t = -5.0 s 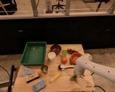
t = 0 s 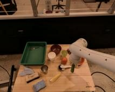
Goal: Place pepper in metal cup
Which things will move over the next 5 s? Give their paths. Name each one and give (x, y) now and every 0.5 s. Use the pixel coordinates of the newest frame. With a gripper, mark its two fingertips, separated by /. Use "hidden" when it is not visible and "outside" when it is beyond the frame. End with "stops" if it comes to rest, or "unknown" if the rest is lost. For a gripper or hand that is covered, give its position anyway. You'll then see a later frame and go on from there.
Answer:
green pepper: (73, 68) (73, 68) (73, 69) (72, 69) (72, 69) (72, 70) (72, 70) (67, 69) (62, 67) (55, 66) (49, 66)
robot's right gripper: (74, 67)/(73, 66) (74, 67)/(73, 66) (74, 67)/(73, 67) (74, 68)/(73, 68) (73, 68)/(72, 68) (73, 69)/(72, 68) (73, 69)/(71, 69) (69, 68)/(68, 68) (61, 66)/(61, 66) (55, 65)/(54, 65) (49, 65)/(48, 66)

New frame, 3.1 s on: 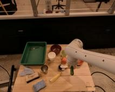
green pepper: (72, 70) (66, 69) (60, 67) (54, 66) (48, 67) (46, 67) (45, 68) stops
robot's right gripper: (72, 69)/(71, 69) (67, 67)/(66, 67) (60, 66)/(59, 66) (54, 65)/(53, 65) (48, 66)/(47, 66) (45, 67)/(45, 68) (45, 67)/(44, 67) (45, 66)/(43, 67) (49, 66)/(38, 68) (50, 66)/(37, 69) (50, 66)/(37, 69)

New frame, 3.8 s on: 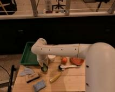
robot's right gripper: (48, 66)/(40, 68) (50, 66)/(37, 69) (50, 66)/(37, 69) (50, 65)/(37, 68) stops

